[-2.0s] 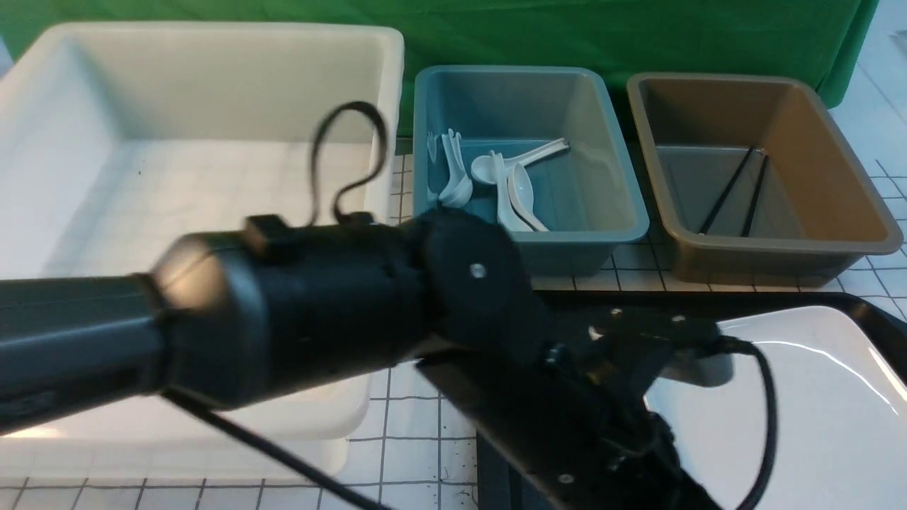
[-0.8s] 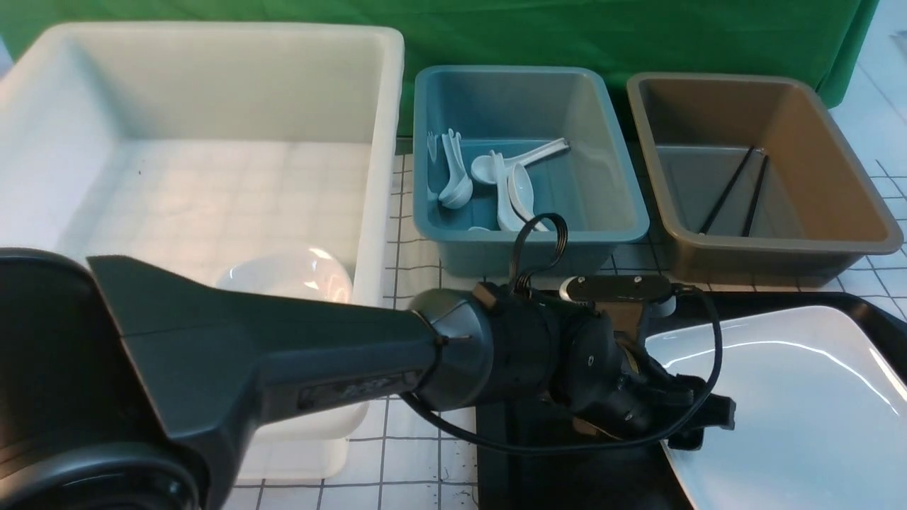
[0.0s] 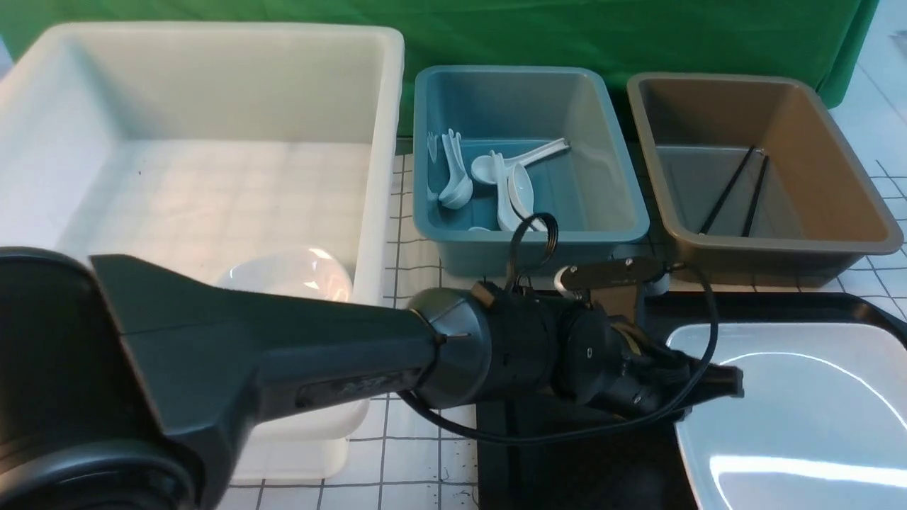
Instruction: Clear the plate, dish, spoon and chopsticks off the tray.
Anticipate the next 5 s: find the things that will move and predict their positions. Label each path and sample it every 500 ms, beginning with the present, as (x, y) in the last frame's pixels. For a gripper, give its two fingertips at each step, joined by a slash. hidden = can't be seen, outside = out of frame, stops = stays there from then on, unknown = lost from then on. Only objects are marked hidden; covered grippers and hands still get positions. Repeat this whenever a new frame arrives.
large white square plate: (811, 428) (796, 355) (660, 191) (184, 153) (82, 156) (113, 154) (153, 171) (215, 220) (210, 218) stops
small white dish: (282, 302) (282, 302) (282, 302) (282, 302) (282, 302) (282, 302) (282, 302) (283, 341) stops
robot's left gripper: (689, 411)/(697, 411) (706, 266)/(710, 266) (530, 64)/(534, 63) (14, 63)/(17, 62) outside outside (33, 121)/(36, 118) (85, 212)/(96, 206) (89, 263)/(128, 246) (196, 210)/(196, 210) (173, 329)/(174, 329)

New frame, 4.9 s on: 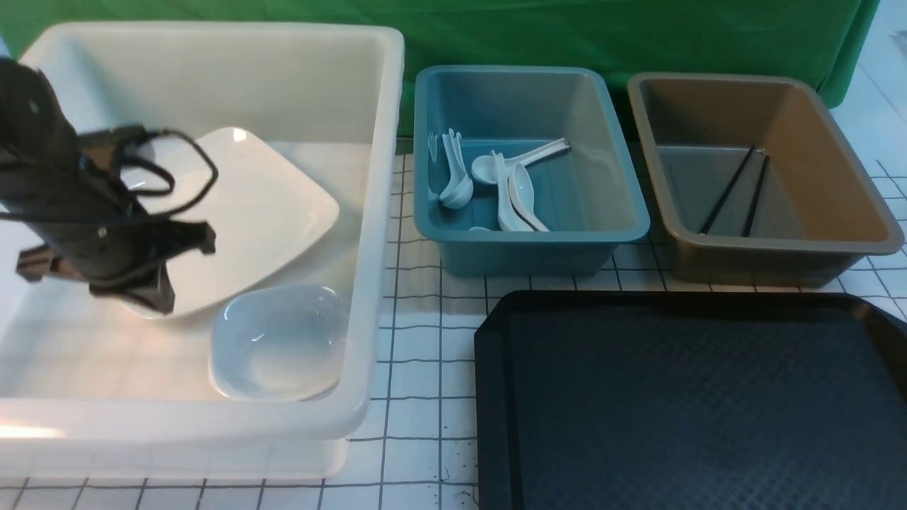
small white dish: (281, 343) (281, 343) (281, 343) (269, 345) (261, 346) stops
robot's left gripper: (176, 300)/(176, 300) (196, 320)/(197, 320) (139, 321)/(139, 321) (7, 254)/(8, 254) (113, 303)/(114, 303) (107, 276)/(108, 276) (79, 196)/(80, 196) (200, 308)/(201, 308) (239, 212)/(240, 212) (230, 202)/(231, 202) (228, 168)/(229, 168)

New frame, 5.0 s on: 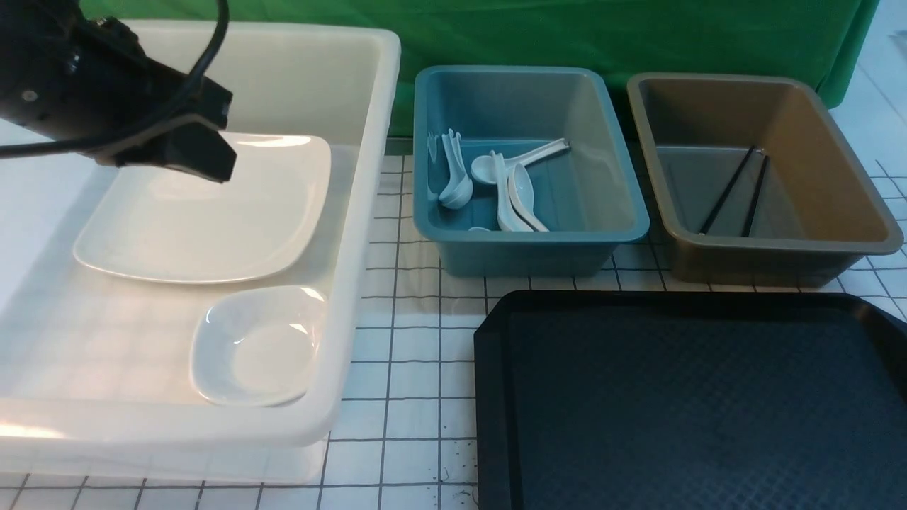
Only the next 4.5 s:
robot's left gripper: (228, 168)/(229, 168) (226, 155)/(227, 155) (221, 169)/(222, 169) (177, 298)/(179, 299) (74, 275)/(75, 275) outside outside (2, 459)/(4, 459) stops

